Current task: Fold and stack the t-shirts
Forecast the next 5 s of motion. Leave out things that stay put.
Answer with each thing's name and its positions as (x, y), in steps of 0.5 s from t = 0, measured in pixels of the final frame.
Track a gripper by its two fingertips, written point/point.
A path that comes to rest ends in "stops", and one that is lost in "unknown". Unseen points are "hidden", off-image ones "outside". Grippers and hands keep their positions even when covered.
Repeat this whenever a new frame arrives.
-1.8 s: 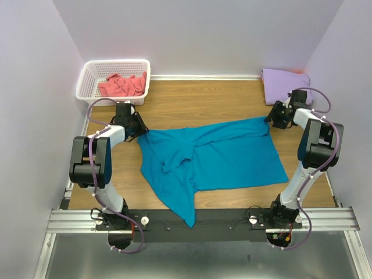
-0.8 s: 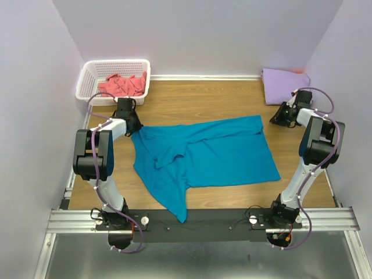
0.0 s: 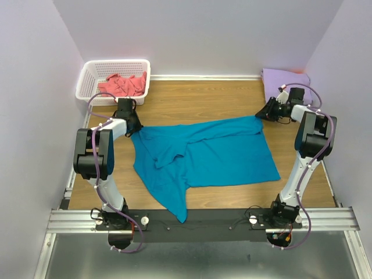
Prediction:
robot's left gripper: (139, 128)/(139, 128) (134, 129)/(134, 129) (130, 128)/(139, 124) (133, 127)/(147, 124) (135, 135)/(149, 133) (134, 134)/(148, 132) (134, 134)/(148, 132) (134, 135)/(148, 133) (138, 141)/(150, 138) (146, 156)/(158, 152) (151, 157)/(162, 154)
robot's right gripper: (256, 116)/(258, 117) (259, 116)/(259, 116) (261, 115)/(265, 118) (264, 121)/(266, 123) (258, 127)/(260, 130) (257, 128)/(257, 128) (263, 126)/(264, 126) (266, 128)/(268, 129) (231, 123)/(235, 124) (189, 140)/(192, 142) (182, 147)/(185, 149)

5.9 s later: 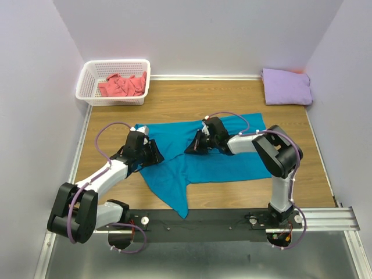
teal t-shirt: (201, 154) (201, 154) (202, 155) (203, 156) (203, 156) (206, 151) (210, 145) stops
robot's left gripper: (156, 160)/(164, 158) (162, 162)/(163, 162) (164, 166)/(164, 166) (163, 169)/(169, 167) (144, 135)/(147, 134) (138, 133)/(140, 132) (138, 124)/(143, 122) (148, 133)/(155, 130) (147, 159)/(155, 157) (154, 172)/(162, 170) (161, 173)/(165, 172)
robot's right gripper: (185, 152)/(185, 152) (185, 149)/(185, 149) (187, 147)/(187, 147) (192, 152)/(197, 152) (227, 120)/(233, 122) (248, 117)/(253, 120) (258, 112)/(263, 115) (250, 114)/(256, 117) (259, 139)/(266, 142) (260, 143)/(268, 147) (260, 145)/(268, 149)

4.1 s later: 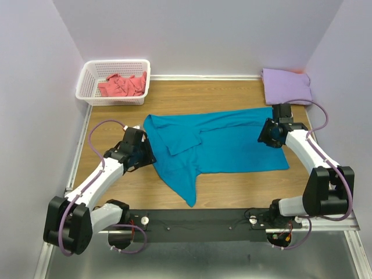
teal t-shirt: (210, 145) (210, 145) (210, 145) (210, 145) (210, 145) (210, 145) (210, 145) (210, 145) (210, 144) (207, 139) (206, 137)
robot's left gripper: (148, 162)/(156, 160) (155, 174)/(163, 171) (162, 173)/(164, 172) (160, 169)/(160, 169) (158, 168)/(158, 168) (160, 169)/(160, 169) (161, 169)/(161, 169) (157, 169)/(157, 169) (152, 159)/(152, 159) (150, 153)/(150, 153) (147, 146)/(147, 146)
robot's right gripper: (260, 141)/(267, 144) (260, 144)/(268, 148) (260, 145)/(268, 149) (261, 148)/(270, 152) (278, 158)/(287, 165) (283, 165)/(290, 171) (285, 165)/(286, 167) (287, 169)/(287, 169) (295, 155)/(295, 155) (286, 141)/(286, 141) (282, 137)/(282, 137)

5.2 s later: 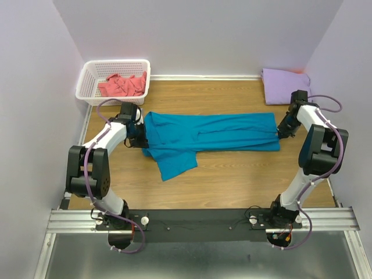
robot's left gripper: (148, 146)/(148, 146) (140, 140)/(150, 138) (147, 156)/(158, 154) (155, 168)/(164, 167) (163, 172)/(168, 171) (167, 173)/(167, 173) (167, 133)/(167, 133) (166, 112)/(166, 112) (167, 111)/(167, 111) (167, 110)/(167, 110) (166, 115)/(166, 115)
robot's right gripper: (280, 138)/(280, 138) (271, 128)/(281, 134) (224, 135)/(234, 135) (194, 159)/(203, 157) (189, 164)/(195, 162) (191, 163)/(191, 163) (186, 149)/(186, 149) (190, 132)/(190, 132) (194, 131)/(194, 131) (197, 126)/(197, 126) (195, 127)/(195, 127)

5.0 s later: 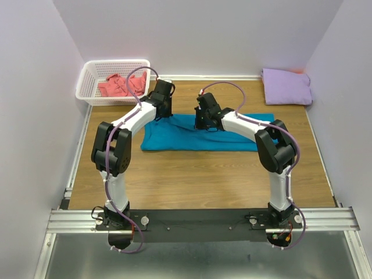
robot's left gripper: (166, 115)/(166, 115) (164, 122)/(164, 122) (162, 123)/(162, 123) (156, 117)/(164, 117) (164, 117)/(166, 117) (166, 125)/(167, 125) (166, 124)/(166, 124) (164, 121)/(166, 121) (164, 124)/(166, 124) (156, 119)/(160, 119) (149, 147)/(152, 146)
robot's right gripper: (195, 127)/(195, 127) (194, 129)/(194, 129) (195, 132)/(195, 132) (197, 126)/(200, 127) (191, 124)/(196, 124) (193, 130)/(196, 129) (198, 129)/(198, 129) (196, 122)/(198, 122) (193, 129)/(194, 129) (209, 123)/(213, 123) (231, 138)/(235, 138)

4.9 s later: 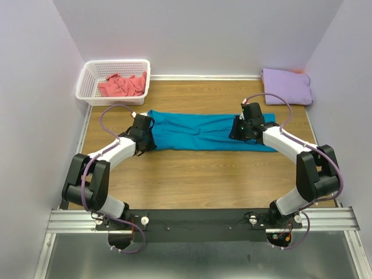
robot's left gripper: (151, 147)/(153, 146) (147, 145)/(149, 144) (146, 146)/(148, 145) (146, 147)/(147, 146) (145, 148)/(147, 147) (145, 148)/(147, 148) (145, 148)/(147, 148) (145, 148)/(147, 148) (144, 148)/(146, 148) (141, 148)/(143, 147) (139, 147)/(141, 146)
robot's right gripper: (230, 136)/(234, 137) (237, 139)/(241, 140) (236, 143)/(240, 144) (241, 129)/(245, 130) (248, 121)/(253, 123) (226, 131)/(230, 131) (219, 140)/(223, 141) (223, 132)/(227, 132) (239, 137)/(243, 138) (257, 147)/(264, 149) (261, 153)/(268, 157)

